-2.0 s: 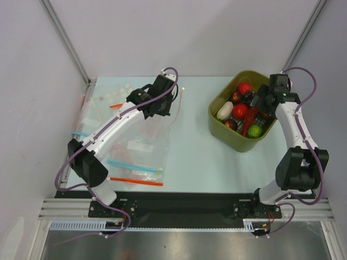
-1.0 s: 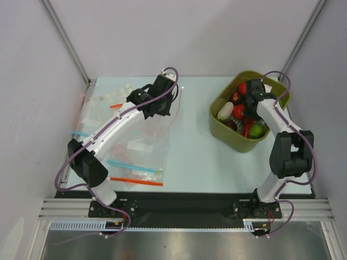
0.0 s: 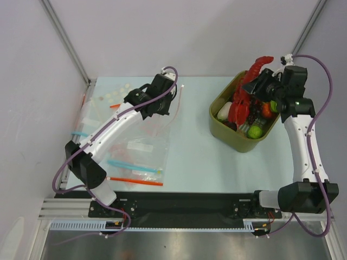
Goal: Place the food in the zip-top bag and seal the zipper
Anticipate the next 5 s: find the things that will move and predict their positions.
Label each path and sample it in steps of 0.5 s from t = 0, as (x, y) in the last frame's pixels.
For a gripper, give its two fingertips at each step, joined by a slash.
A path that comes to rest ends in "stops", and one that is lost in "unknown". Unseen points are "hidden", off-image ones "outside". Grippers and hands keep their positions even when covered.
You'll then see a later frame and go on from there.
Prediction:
red toy lobster: (246, 91) (225, 100) (218, 98) (213, 102) (202, 116) (198, 135) (198, 144) (199, 149) (201, 146) stops
clear zip-top bag with pink zipper: (155, 120) (157, 118) (165, 118) (168, 118) (169, 118) (174, 120) (178, 122) (182, 130) (187, 135) (192, 136) (194, 134)
robot's left gripper: (164, 108)/(164, 108) (166, 107)/(166, 107) (175, 109)/(175, 109) (177, 110)/(177, 110) (176, 108)/(176, 108) (179, 111)/(179, 111) (183, 110)/(183, 110) (188, 121)/(188, 121) (188, 128)/(188, 128) (193, 132)/(193, 132) (201, 128)/(201, 128)
robot's right gripper: (244, 87)/(250, 90) (222, 98)/(227, 101) (214, 95)/(219, 98) (213, 91)/(219, 94) (199, 112)/(204, 115) (195, 130)/(200, 133) (193, 139)/(198, 141) (194, 141)/(199, 145) (198, 138)/(203, 142) (197, 139)/(201, 144) (195, 140)/(200, 145)

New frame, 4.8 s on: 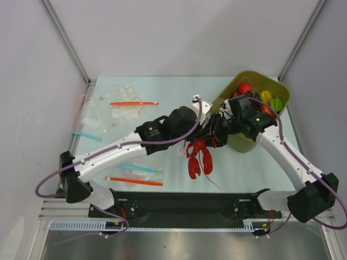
red toy lobster: (200, 147) (203, 146) (205, 144) (205, 146) (202, 146) (199, 137) (204, 132) (202, 132) (200, 128) (199, 126) (196, 124)
clear zip-top bag with pink zipper: (194, 135) (194, 134) (192, 133) (189, 135) (188, 138) (186, 137) (183, 128) (182, 128) (181, 124) stops
robot's left gripper: (198, 129)/(198, 129) (202, 129)/(202, 129) (201, 128)/(201, 128) (203, 130)/(203, 130) (204, 129)/(204, 129) (201, 127)/(201, 127) (200, 115)/(200, 115) (200, 114)/(200, 114) (198, 110)/(198, 110) (197, 107)/(197, 107) (194, 109)/(194, 109)
robot's right gripper: (195, 140)/(200, 145) (197, 138)/(201, 143) (201, 132)/(207, 141) (202, 134)/(209, 143) (206, 141)/(206, 141) (204, 128)/(205, 130) (200, 112)/(204, 121) (202, 116)/(210, 124) (203, 124)/(213, 130) (204, 133)/(207, 134) (203, 126)/(205, 128)

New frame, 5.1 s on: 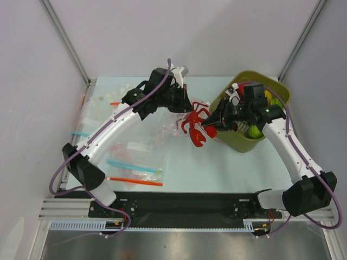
red toy lobster: (195, 123) (195, 123) (195, 120) (198, 128) (195, 130) (193, 130) (191, 127) (189, 124) (161, 115) (164, 131) (164, 131)
clear zip-top bag with pink zipper: (179, 123) (185, 120) (185, 122) (194, 130) (193, 130) (194, 128) (192, 124) (190, 119) (164, 110) (169, 122) (170, 123)
robot's left gripper: (193, 109)/(193, 109) (203, 115)/(203, 115) (203, 115)/(203, 115) (205, 111)/(205, 111) (198, 109)/(198, 109) (197, 110)/(197, 110) (194, 109)/(194, 109) (169, 116)/(169, 116) (148, 99)/(148, 99) (158, 113)/(158, 113) (171, 110)/(171, 110)
robot's right gripper: (202, 125)/(204, 127) (201, 123)/(202, 126) (204, 117)/(205, 120) (202, 113)/(207, 118) (211, 116)/(219, 122) (211, 122)/(218, 126) (209, 129)/(209, 129) (194, 96)/(194, 96) (181, 100)/(181, 100) (192, 111)/(193, 112) (204, 104)/(214, 107)

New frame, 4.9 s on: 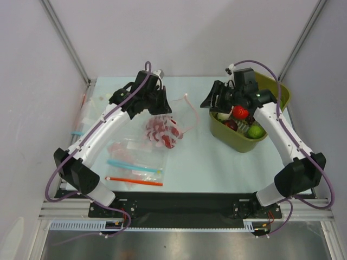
red toy lobster: (164, 131) (164, 129) (165, 128) (165, 127) (165, 127) (165, 127) (164, 126) (164, 126) (170, 126) (177, 126) (174, 124)
clear zip-top bag with pink zipper: (170, 123) (170, 120) (170, 118) (170, 116) (170, 117) (170, 118) (170, 117) (170, 118) (175, 116) (181, 116) (179, 113)
red toy tomato: (241, 112) (241, 112) (241, 112) (241, 112) (240, 112) (240, 112) (240, 111) (231, 97) (208, 95) (197, 103) (179, 110)
robot's left gripper: (170, 111)/(170, 111) (173, 108)/(173, 108) (171, 104)/(171, 104) (171, 103)/(172, 103) (172, 100)/(172, 100) (171, 99)/(171, 99) (172, 98)/(172, 98) (172, 99)/(172, 99) (174, 99)/(174, 99) (182, 93)/(182, 93) (181, 91)/(181, 91)
robot's right gripper: (202, 106)/(210, 109) (233, 96)/(249, 104) (241, 101)/(257, 110) (241, 103)/(255, 114) (239, 102)/(252, 114) (238, 104)/(250, 115) (238, 105)/(248, 114) (237, 84)/(249, 92) (201, 92)/(214, 91) (187, 98)/(200, 95) (190, 97)/(206, 95)

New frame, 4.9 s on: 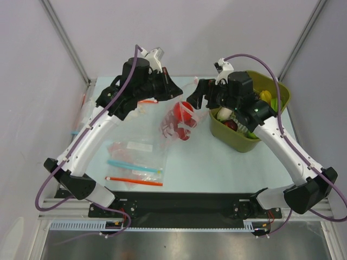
red toy lobster: (178, 125) (163, 120) (148, 118) (152, 126) (157, 130) (167, 130) (171, 133) (176, 133) (179, 133) (179, 135) (182, 137)
clear zip-top bag with pink zipper: (182, 115) (168, 109) (155, 107) (158, 116) (162, 119) (173, 119) (177, 123) (180, 123) (183, 124) (184, 126) (187, 128)
red toy tomato: (183, 111) (169, 105) (154, 104) (158, 112) (161, 115) (173, 115) (179, 118) (183, 119) (186, 120) (188, 121) hidden
white toy radish with green leaves: (225, 111) (225, 111) (225, 111) (225, 112) (226, 112) (234, 98) (220, 94) (212, 102) (203, 113) (194, 125) (191, 126)
robot's left gripper: (182, 92)/(182, 92) (168, 86)/(168, 86) (156, 86)/(156, 86) (163, 106)/(163, 106) (164, 99)/(164, 99) (169, 98)/(169, 98) (178, 103)/(178, 103) (182, 101)/(182, 101) (184, 103)/(184, 103) (184, 104)/(184, 104) (186, 106)/(186, 106)
robot's right gripper: (187, 99)/(204, 97) (218, 85)/(234, 90) (232, 96)/(243, 107) (226, 103)/(235, 115) (224, 108)/(230, 115) (231, 90)/(239, 96) (215, 88)/(223, 89) (204, 92)/(211, 92) (197, 106)/(202, 109) (187, 116)/(193, 123) (186, 117)/(192, 126)

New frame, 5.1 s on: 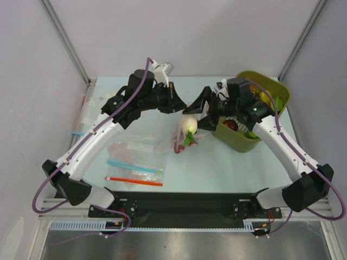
red toy lobster: (183, 138) (182, 138) (183, 138) (181, 135) (180, 133) (182, 134) (194, 139) (197, 139) (181, 134) (164, 124) (147, 120)
clear zip-top bag with pink zipper: (188, 129) (188, 128) (189, 125) (189, 123) (188, 121) (189, 121) (194, 125) (195, 125) (180, 118) (170, 113) (155, 111)
red toy tomato: hidden hidden (190, 120) (189, 118) (188, 115) (187, 116) (191, 119) (194, 119) (181, 115) (167, 104) (154, 101)
white toy radish with green leaves: (189, 126) (190, 124) (195, 127) (193, 125) (191, 123) (190, 123) (196, 125) (197, 125) (183, 121) (174, 108) (159, 105)
robot's left gripper: (186, 106)/(186, 106) (186, 105)/(186, 105) (186, 103)/(186, 103) (186, 100)/(186, 100) (187, 97)/(187, 97) (186, 98)/(186, 98) (180, 102)/(190, 103) (178, 110)/(190, 112) (174, 121)/(174, 121) (162, 100)/(162, 100) (151, 93)/(151, 93)
robot's right gripper: (183, 113)/(192, 126) (186, 110)/(196, 121) (191, 118)/(202, 124) (198, 115)/(207, 118) (206, 114)/(217, 117) (208, 118)/(208, 118) (204, 110)/(204, 110) (204, 109)/(204, 109) (196, 110)/(196, 110) (198, 98)/(198, 98) (186, 99)/(186, 99)

